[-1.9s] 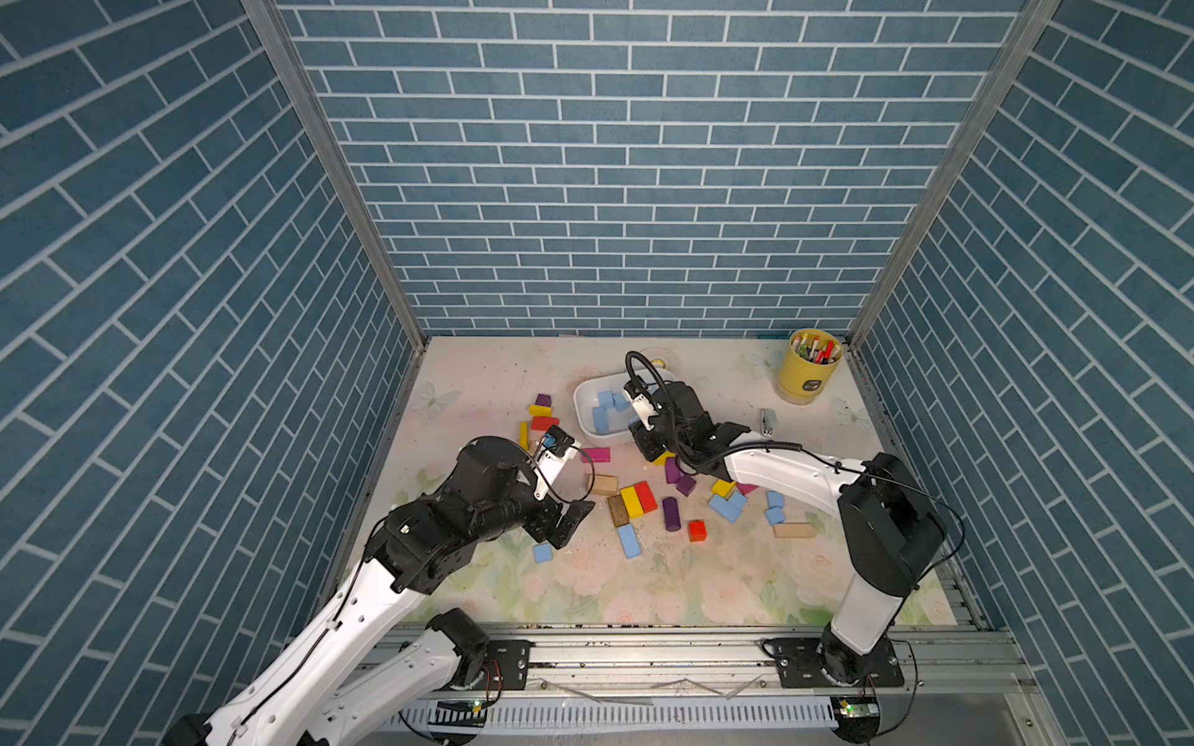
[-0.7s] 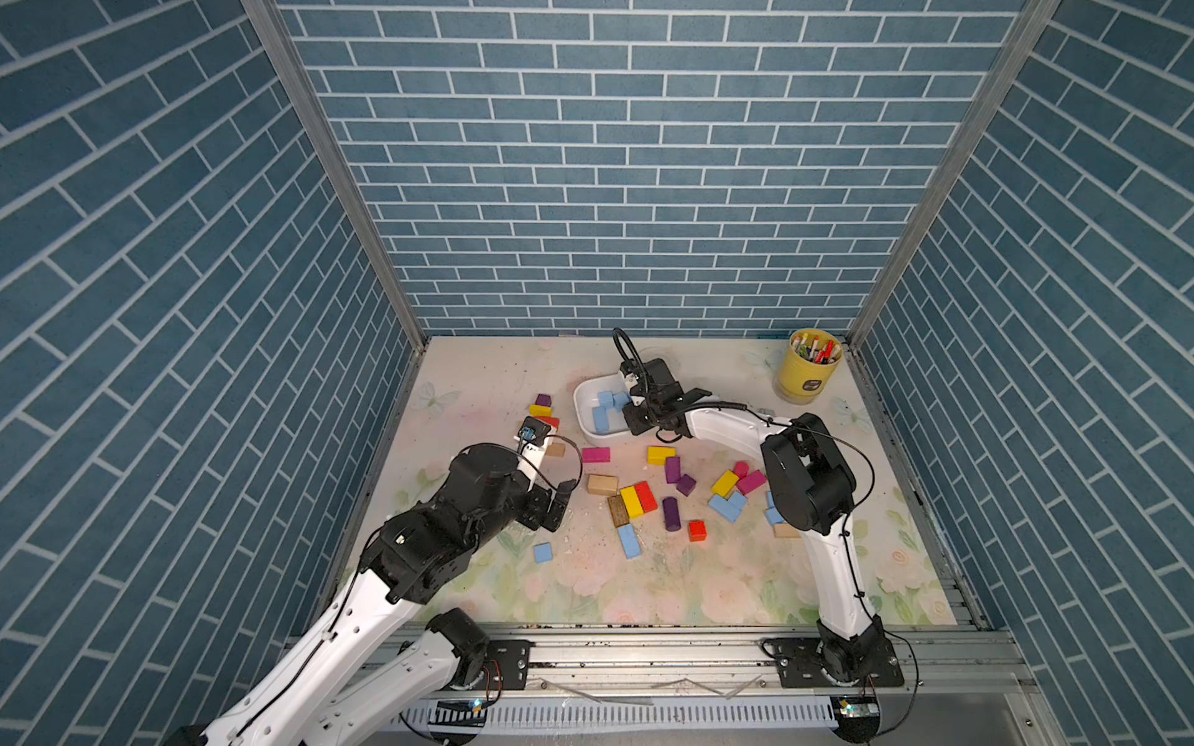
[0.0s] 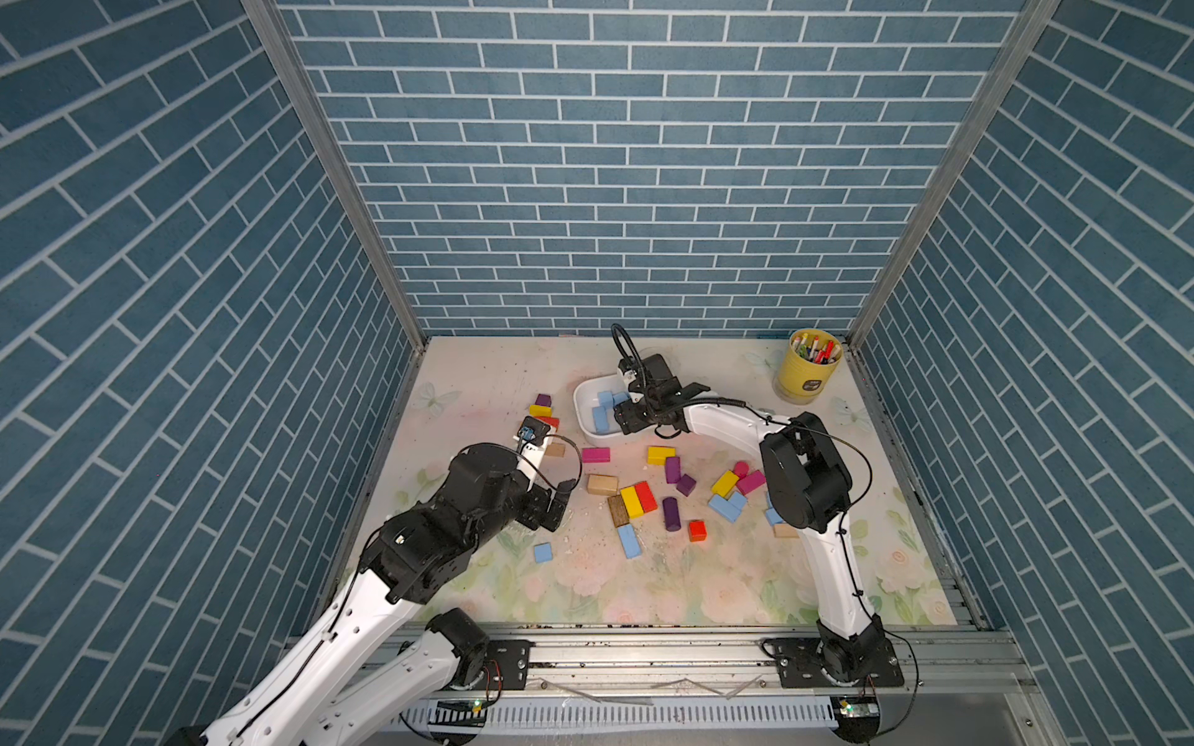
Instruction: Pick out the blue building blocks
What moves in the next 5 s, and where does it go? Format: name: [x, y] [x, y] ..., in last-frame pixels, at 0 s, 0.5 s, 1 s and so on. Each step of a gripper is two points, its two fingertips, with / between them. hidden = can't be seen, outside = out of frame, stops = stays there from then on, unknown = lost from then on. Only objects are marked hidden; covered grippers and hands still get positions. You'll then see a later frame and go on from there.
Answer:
robot's right gripper: [615, 417]/[642, 405] [610, 421]/[642, 407] [609, 420]/[643, 406] [606, 419]/[640, 405] [615, 423]/[650, 407] [627, 387]/[667, 371] [676, 424]/[719, 407] [723, 468]/[770, 456] [731, 496]/[780, 493] [729, 498]/[777, 513] [718, 495]/[757, 515]

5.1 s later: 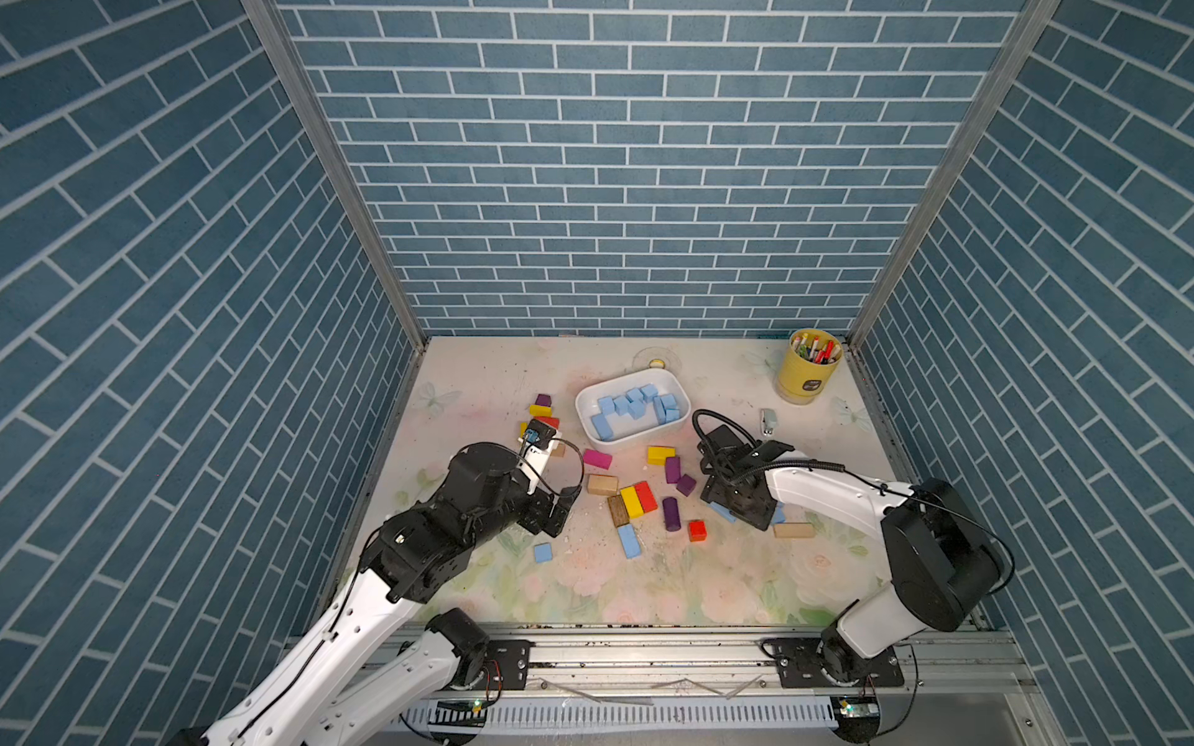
long blue block: [724, 507] [724, 507] hidden hidden hidden hidden hidden hidden hidden [632, 427] [632, 427]
robot's right gripper: [715, 496]/[753, 516] [711, 499]/[745, 518] [710, 500]/[740, 518] [712, 501]/[738, 517] [710, 498]/[736, 513] [685, 454]/[711, 466] [645, 417]/[673, 420] [622, 416]/[648, 414] [618, 426]/[645, 423] [613, 426]/[650, 422] [630, 415]/[673, 409]

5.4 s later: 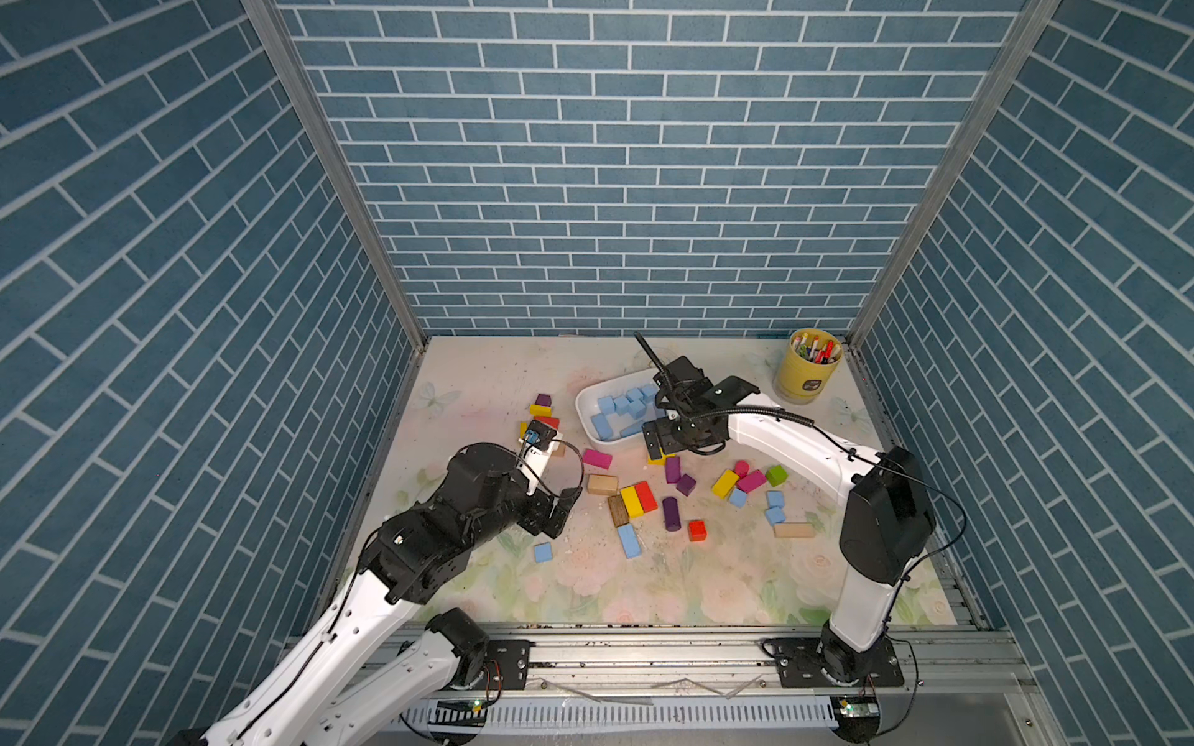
robot's right gripper: [648, 448]/[691, 437] [616, 506]/[655, 487] [603, 536]/[641, 516] [590, 550]/[628, 529] [563, 571]/[600, 545] [593, 560]/[632, 531] [608, 553]/[650, 527] [598, 547]/[642, 525] [584, 538]/[628, 519] [609, 524]/[654, 511] [605, 550]/[649, 531]

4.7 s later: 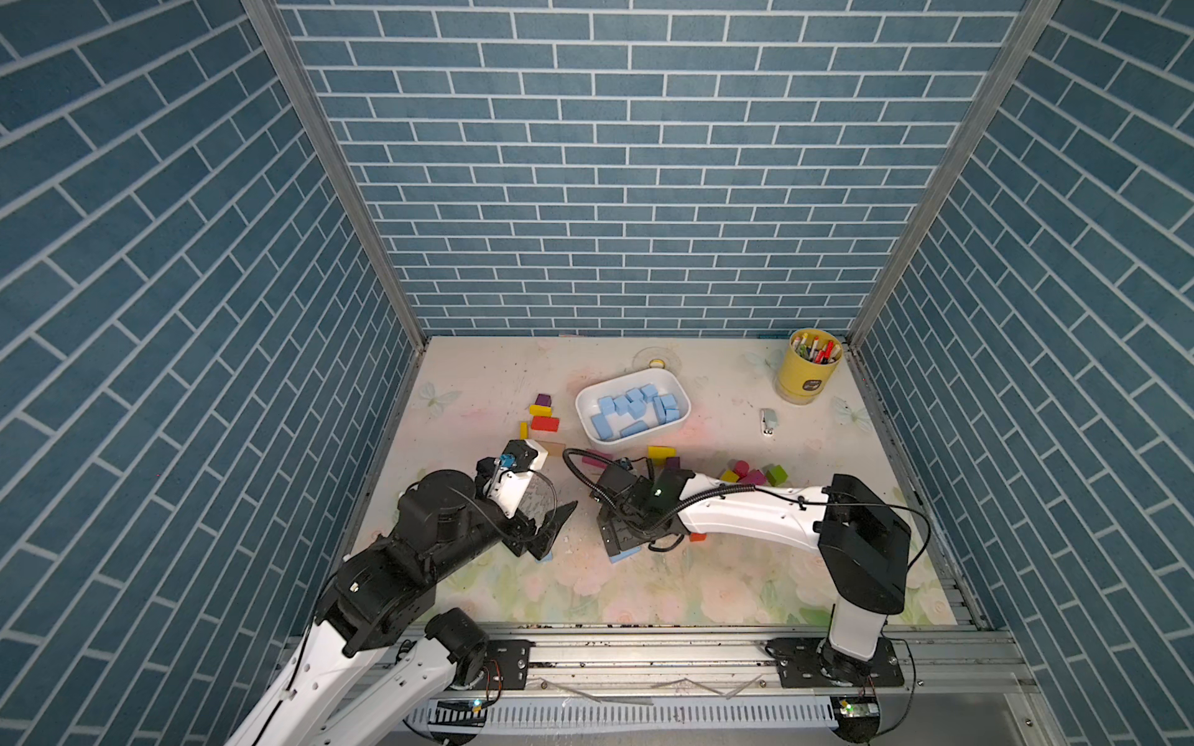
long blue block: [621, 550] hidden hidden hidden hidden hidden hidden [610, 433] stops
robot's right gripper: [609, 538]/[654, 522] [606, 555]/[648, 536] [607, 559]/[640, 544] [611, 557]/[639, 545] [614, 489]/[642, 481] [611, 422]/[638, 417] [607, 430]/[634, 425] [601, 431]/[642, 424] [644, 415]/[689, 409] [724, 455]/[772, 463] [761, 488]/[802, 502]

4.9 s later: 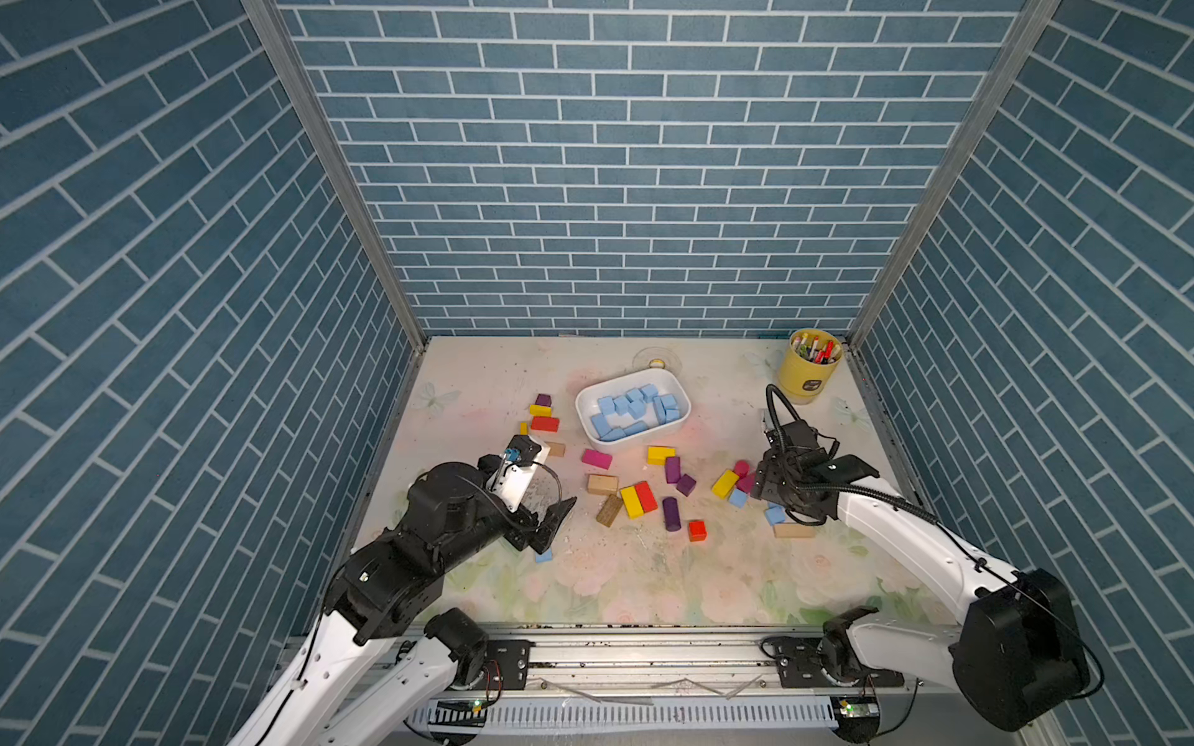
robot's right gripper: [760, 485]/[802, 499] [759, 493]/[795, 506] [760, 500]/[789, 509] [763, 496]/[786, 503] [765, 497]/[782, 502] [766, 491]/[779, 495] [745, 465]/[758, 469] [680, 426]/[691, 428] [626, 417]/[637, 417] [600, 429]/[615, 429] [596, 432]/[618, 432]

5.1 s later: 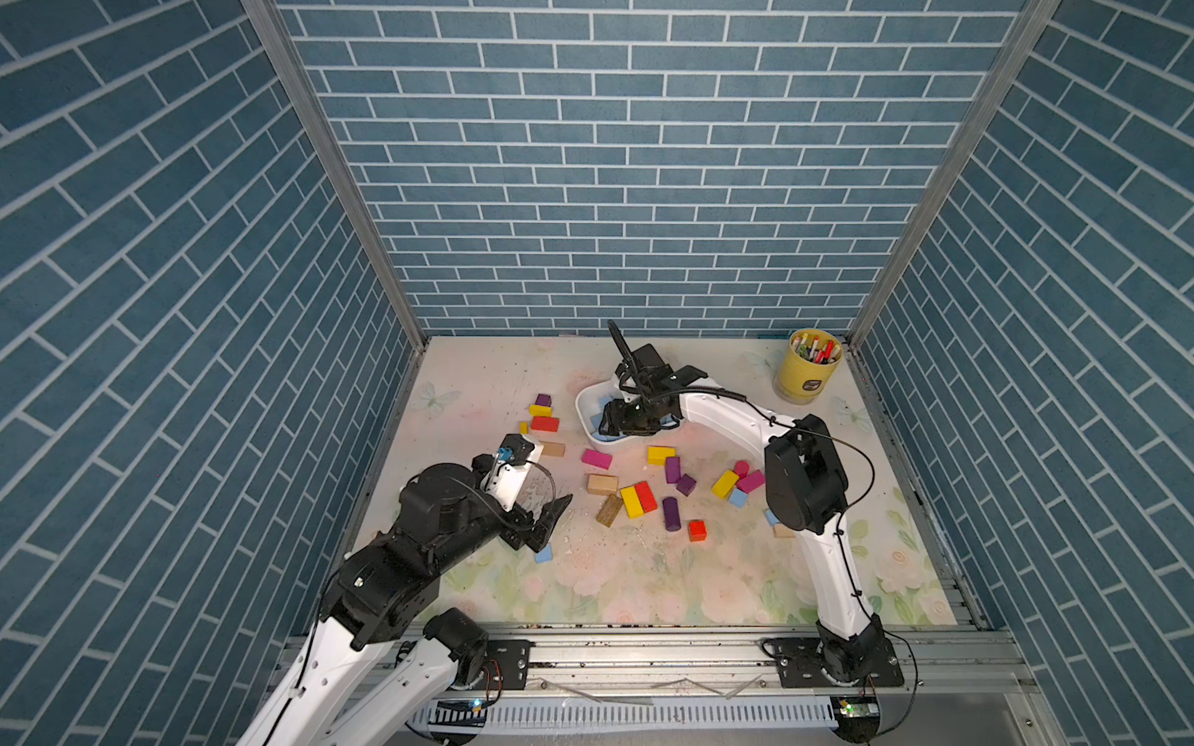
robot's left gripper: [526, 461]/[571, 497] [524, 460]/[570, 493] [515, 477]/[566, 486] [511, 526]/[559, 518] [516, 547]/[555, 538] [526, 554]/[554, 550] [535, 554]/[551, 552] [542, 527]/[557, 526] [564, 459]/[579, 458] [599, 417]/[613, 417] [608, 416]/[625, 416]
robot's right gripper: [598, 432]/[620, 432] [619, 436]/[648, 429] [644, 458]/[677, 435] [656, 479]/[687, 448] [657, 474]/[688, 443] [658, 473]/[690, 443] [658, 474]/[690, 443] [658, 474]/[690, 442] [660, 477]/[691, 447] [666, 472]/[700, 442] [669, 467]/[705, 438]

